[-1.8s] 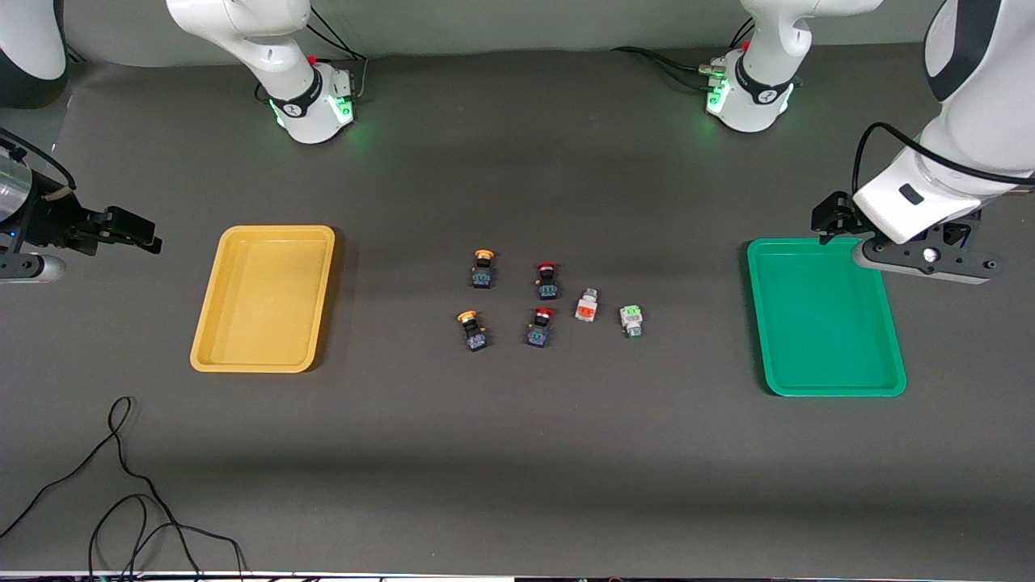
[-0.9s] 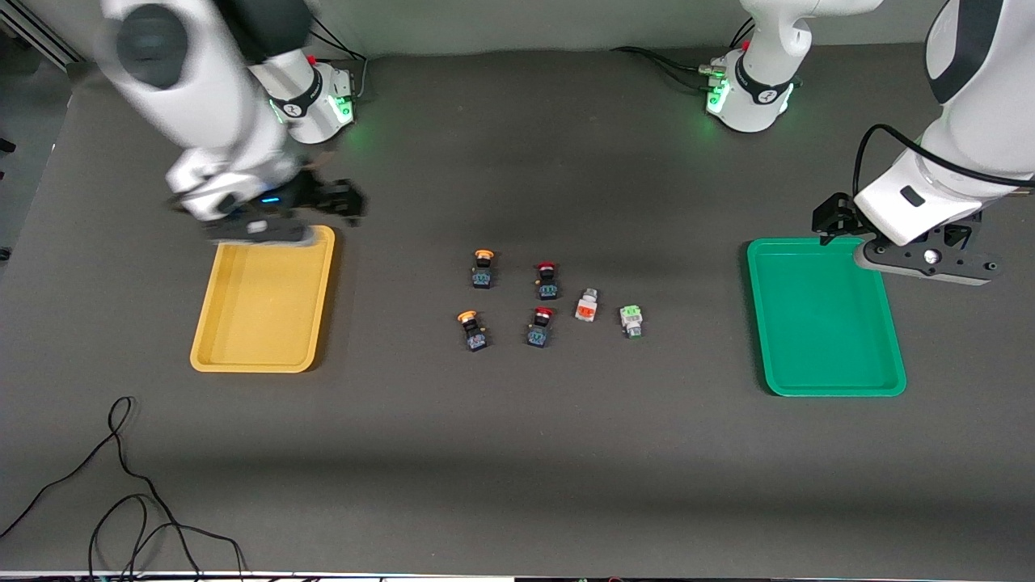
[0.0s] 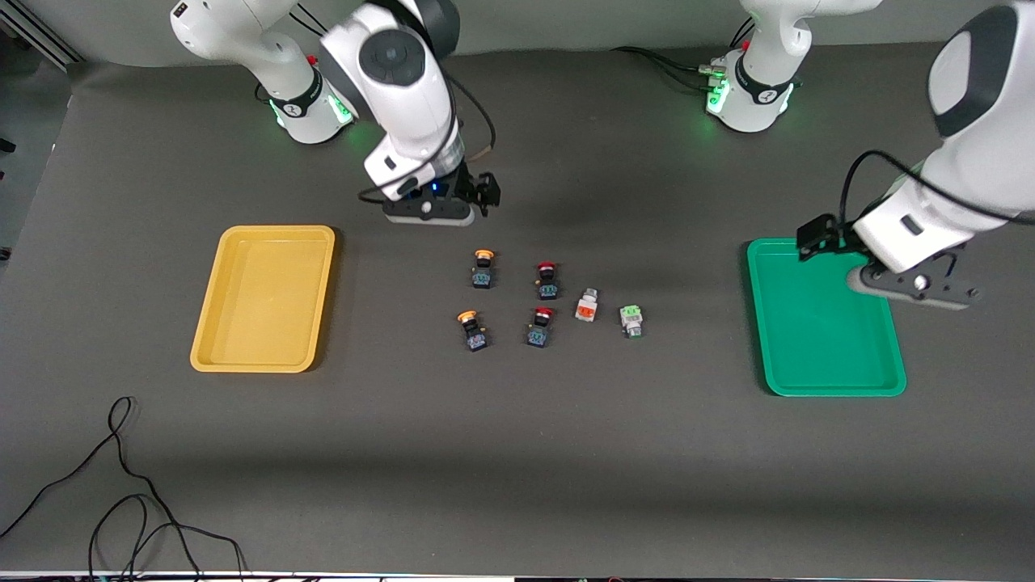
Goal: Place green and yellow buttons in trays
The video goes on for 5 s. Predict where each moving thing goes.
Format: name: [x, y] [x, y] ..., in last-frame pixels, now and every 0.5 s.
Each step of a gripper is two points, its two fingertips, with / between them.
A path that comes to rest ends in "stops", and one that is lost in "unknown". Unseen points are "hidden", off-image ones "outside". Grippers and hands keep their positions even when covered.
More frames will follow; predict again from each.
yellow-capped black button: [482, 268] [482, 268] hidden hidden hidden [217, 304] [225, 306] [235, 308] [240, 309] stops
robot's left gripper: [804, 256]/[867, 266] [733, 293]/[789, 304] [659, 316]/[708, 320] [633, 323]/[677, 325] [624, 320]/[666, 321] [619, 321]/[661, 320] [617, 321]/[659, 320] [616, 321]/[658, 320] [618, 315]/[646, 315] [634, 316]/[653, 316] [740, 280]/[763, 281]
robot's right gripper: [432, 210]/[482, 213] [451, 259]/[492, 262] [469, 274]/[500, 275] [474, 276]/[491, 277] [424, 268]/[446, 268] [254, 313]/[276, 309] [195, 312]/[215, 308] [231, 314]/[248, 310] [218, 325]/[255, 314] [196, 334]/[241, 321] [320, 323]/[367, 313]

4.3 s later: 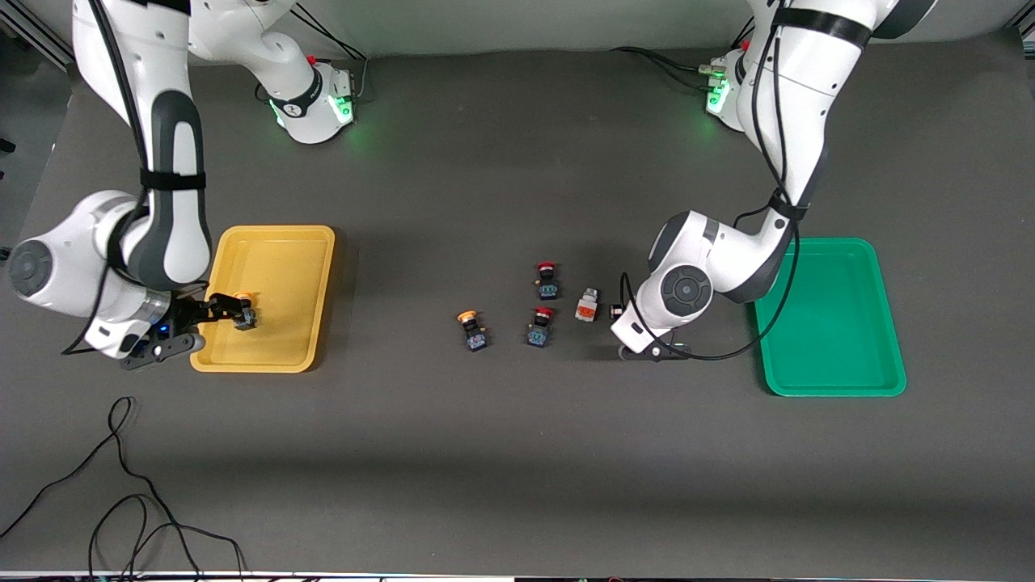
yellow-capped black button: [472, 330] [472, 330] [472, 330] [472, 330] [472, 330] [470, 329] [415, 319] [360, 313] [328, 314] [297, 315] [285, 315]
green and white button: hidden hidden [896, 296] [876, 304] [851, 307] [841, 306] hidden hidden hidden [839, 306] [839, 306]
robot's left gripper: [625, 317]/[644, 316] [692, 293]/[714, 292] [858, 280]/[881, 284] [861, 299]/[882, 304] [841, 304]/[860, 308] [827, 302]/[854, 309] [819, 288]/[867, 299] [700, 290]/[749, 291] [594, 313]/[640, 308] [573, 317]/[615, 313] [569, 310]/[609, 308]
robot's right gripper: [198, 332]/[240, 318] [264, 329]/[312, 320] [403, 327]/[449, 313] [445, 340]/[488, 330] [444, 342]/[477, 336] [455, 341]/[474, 338] [419, 325]/[440, 322] [267, 325]/[289, 321] [261, 315]/[279, 311] [262, 316]/[290, 310] [232, 318]/[277, 309]

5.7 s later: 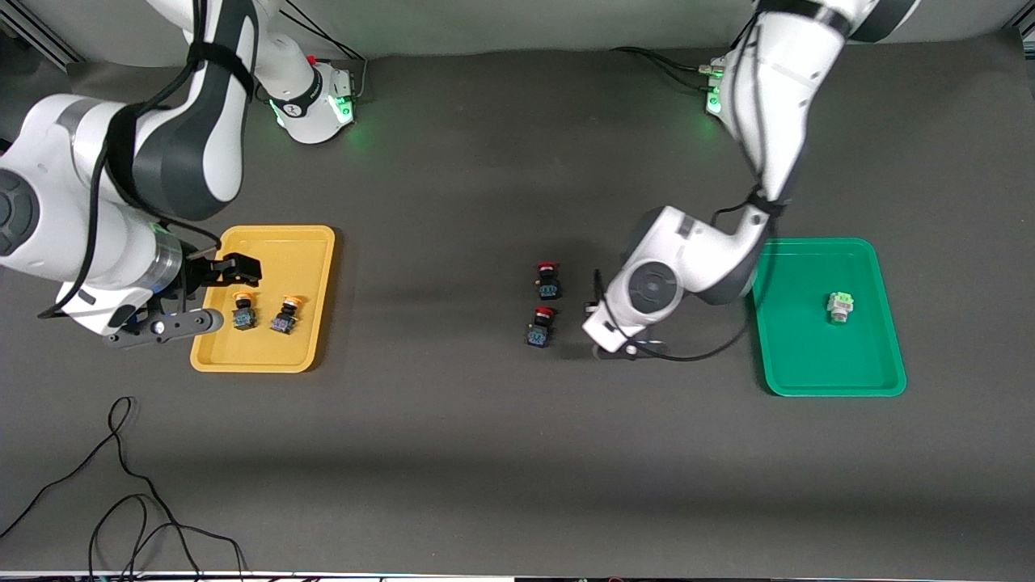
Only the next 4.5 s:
orange and white button: hidden [727, 290] [807, 307] [814, 314] [805, 315] stops
robot's left gripper: [603, 314]/[621, 313] [729, 296]/[750, 299] [821, 310]/[841, 316] [802, 319]/[820, 326] [792, 317]/[819, 327] [822, 292]/[870, 309] [878, 235]/[946, 256] [873, 239]/[943, 257] [867, 239]/[937, 257] [854, 238]/[927, 254]
robot's right gripper: [194, 293]/[252, 282] [191, 285]/[253, 277] [166, 278]/[228, 270] [115, 261]/[174, 253] [81, 241]/[140, 237] stops

